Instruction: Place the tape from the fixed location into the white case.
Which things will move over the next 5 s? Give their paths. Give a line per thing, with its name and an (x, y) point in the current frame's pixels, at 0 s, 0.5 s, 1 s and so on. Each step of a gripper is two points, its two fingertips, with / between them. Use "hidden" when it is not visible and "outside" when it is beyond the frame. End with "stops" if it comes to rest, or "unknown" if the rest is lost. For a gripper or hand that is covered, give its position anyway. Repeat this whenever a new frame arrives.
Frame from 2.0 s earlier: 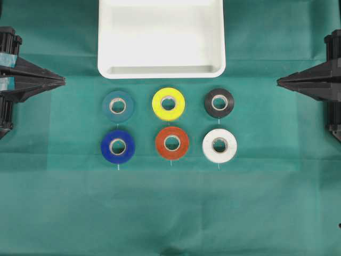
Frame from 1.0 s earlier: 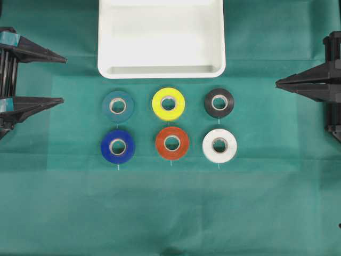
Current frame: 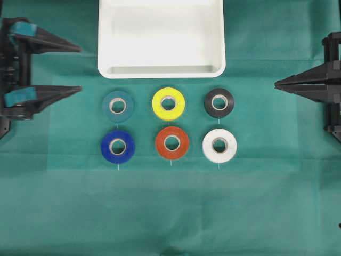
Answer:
left gripper: (82, 50)/(82, 89) (112, 49)/(112, 88) (116, 55)/(117, 92) (112, 67)/(118, 99) (107, 70)/(115, 102) (107, 72)/(114, 104) (110, 78)/(117, 111) (115, 91)/(124, 121) (117, 97)/(127, 126) (118, 101)/(129, 129) (120, 103)/(132, 130)
right gripper: (274, 83)/(274, 87) (274, 84)/(274, 88) (273, 84)/(273, 88) (273, 85)/(273, 89) (272, 85)/(272, 89) (272, 86)/(272, 90) (270, 86)/(270, 90) (269, 87)/(269, 91) (268, 87)/(268, 91) (267, 88)/(267, 92) (265, 89)/(265, 92)

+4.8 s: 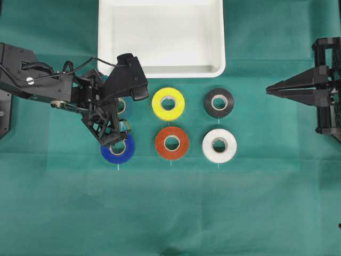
teal tape roll: (118, 106) (118, 106) (118, 106) (118, 106) (118, 106) (118, 106) (115, 102) (111, 97) (106, 90) (102, 86) (100, 85)
left gripper: (119, 102)/(131, 130) (122, 104)/(134, 131) (121, 103)/(133, 130) (122, 105)/(132, 128) (123, 110)/(128, 122) (123, 110)/(129, 123) (120, 106)/(125, 118) (115, 102)/(120, 115) (110, 96)/(115, 111) (107, 92)/(111, 107) (106, 91)/(110, 107)

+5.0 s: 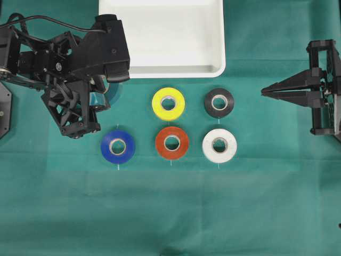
teal tape roll: (100, 85) (100, 84) (94, 56) (89, 27) (93, 7) (121, 4) (148, 3) (154, 4) (158, 7) (157, 15) (155, 22)
left gripper: (106, 91)/(110, 107) (106, 91)/(110, 106) (100, 62)/(106, 77) (95, 33)/(102, 48) (99, 14)/(106, 28) (127, 10)/(133, 23) (153, 8)/(159, 20) (158, 9)/(164, 22) (162, 12)/(168, 24) (162, 20)/(168, 32) (161, 26)/(167, 38)

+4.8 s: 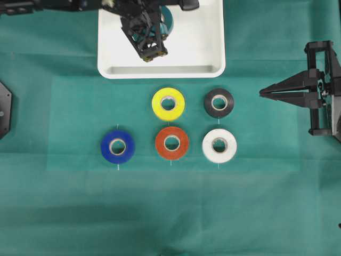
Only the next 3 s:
teal tape roll: (156, 20) (154, 26) (154, 34) (156, 36) stops
left gripper: (161, 25)/(167, 36) (160, 29)/(166, 40) (160, 36)/(166, 46) (161, 39)/(167, 50) (159, 29)/(171, 55) (157, 15)/(168, 41) (153, 5)/(163, 33)

